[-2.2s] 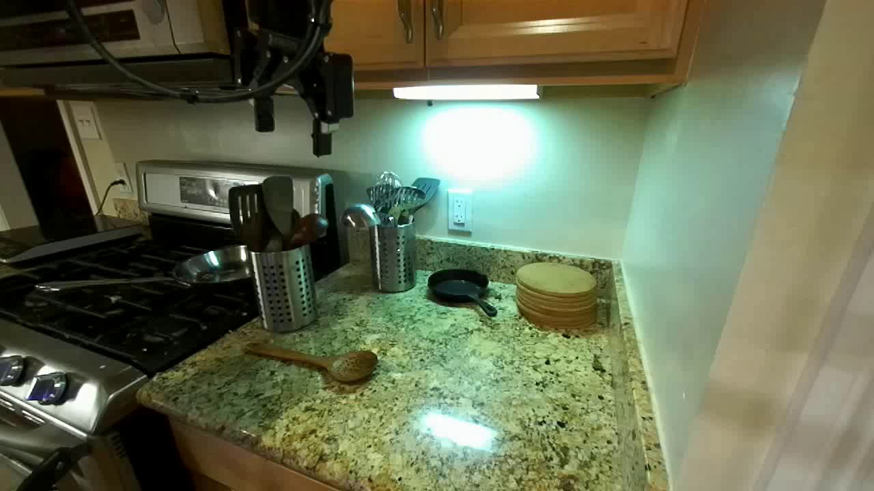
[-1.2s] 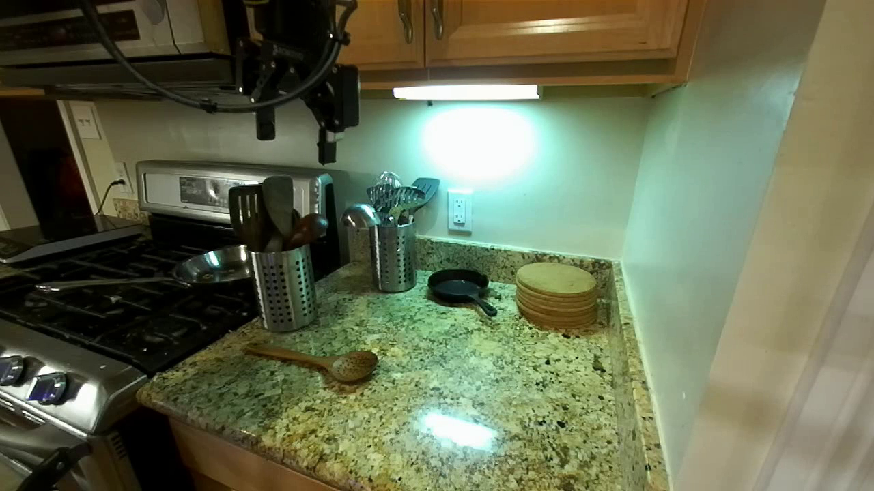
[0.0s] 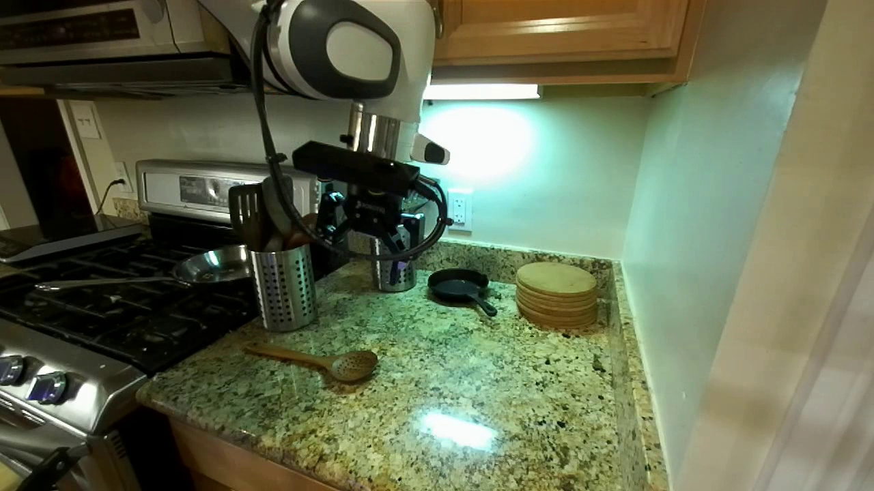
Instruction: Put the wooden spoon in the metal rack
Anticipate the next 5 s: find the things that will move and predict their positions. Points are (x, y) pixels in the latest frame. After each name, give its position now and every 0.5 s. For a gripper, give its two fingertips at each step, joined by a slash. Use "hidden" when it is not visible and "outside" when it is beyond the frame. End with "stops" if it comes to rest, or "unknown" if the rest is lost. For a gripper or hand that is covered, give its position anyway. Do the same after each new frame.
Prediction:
gripper: (393, 282)/(339, 267) (393, 284)/(338, 269) (395, 313)/(341, 303) (386, 348)/(335, 332) (384, 354)/(334, 337) (389, 372)/(340, 358) (395, 381)/(347, 369) (388, 380)/(354, 372) (373, 376)/(355, 371) (371, 374)/(368, 373) (381, 364)/(376, 363)

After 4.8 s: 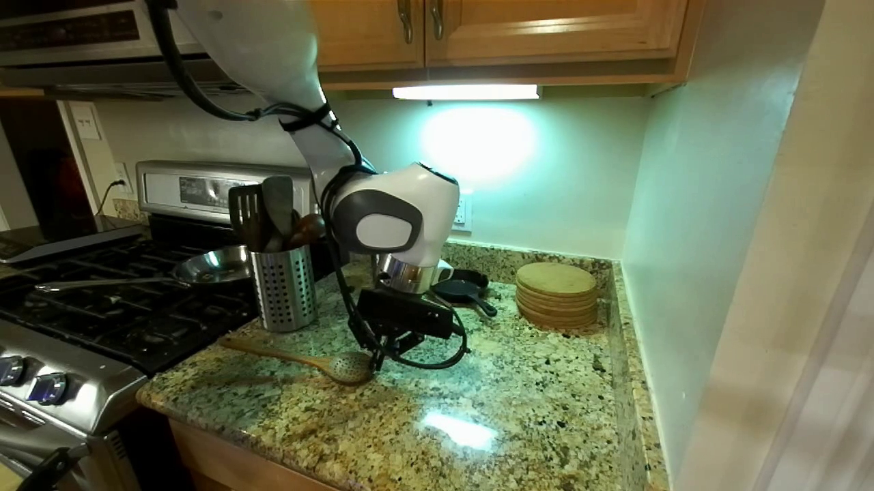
slotted wooden spoon: (309, 360) (304, 367) (303, 368) (303, 368) (303, 368) (299, 368) (294, 368) (293, 366) (311, 357) (340, 343) (372, 321)
gripper: (377, 369)/(373, 368) (383, 364)/(377, 363) (382, 371)/(352, 364) (389, 376)/(342, 362) (382, 374)/(336, 359) (368, 375)/(334, 363) (357, 378)/(345, 373) (354, 376)/(348, 373) (368, 362)/(362, 359) (398, 338)/(391, 336) (424, 302)/(418, 301)

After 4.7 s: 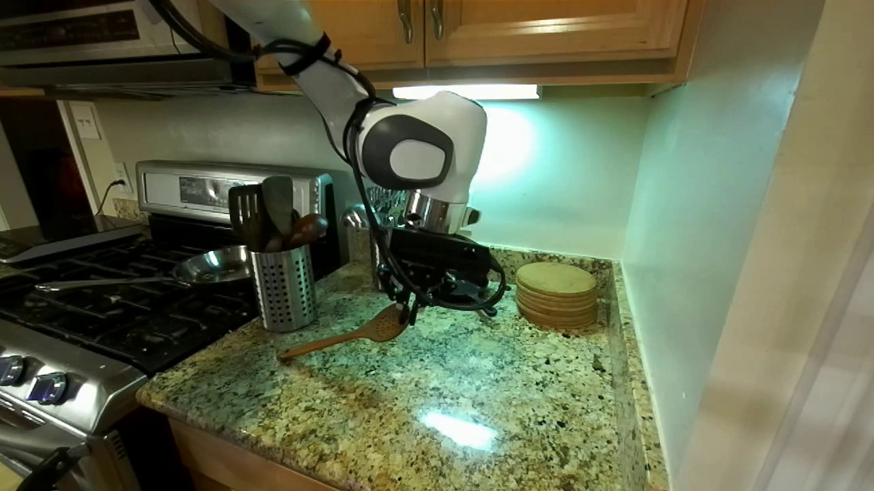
slotted wooden spoon: (356, 334) (386, 309) (411, 287) (412, 289) (412, 291) (417, 290) (431, 257) (418, 202) (397, 166) (378, 148) (360, 133)
gripper: (411, 324)/(404, 323) (433, 282)/(428, 282) (442, 262)/(437, 262) (440, 259)/(436, 260) (441, 260)/(436, 261) (443, 259)/(438, 260) (451, 221)/(447, 223) (426, 153)/(422, 156) (387, 100)/(384, 104) (357, 76)/(354, 80) (363, 78)/(359, 82)

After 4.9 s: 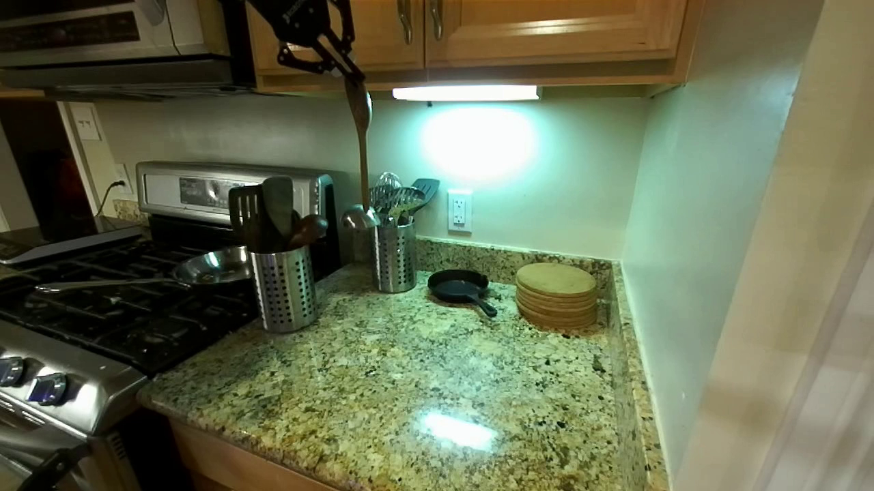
slotted wooden spoon: (362, 134) (348, 132) (333, 130) (313, 126) (280, 120) (267, 149) (266, 168) (266, 186) (266, 205) (264, 226) (261, 242)
gripper: (362, 78)/(359, 82) (363, 78)/(359, 82) (355, 80)/(351, 83) (313, 63)/(309, 67) (282, 62)/(279, 65) (272, 91)/(269, 94) (276, 116)/(273, 119) (276, 131)/(272, 134) (275, 152)/(272, 155) (274, 175)/(271, 177) (270, 191)/(267, 194)

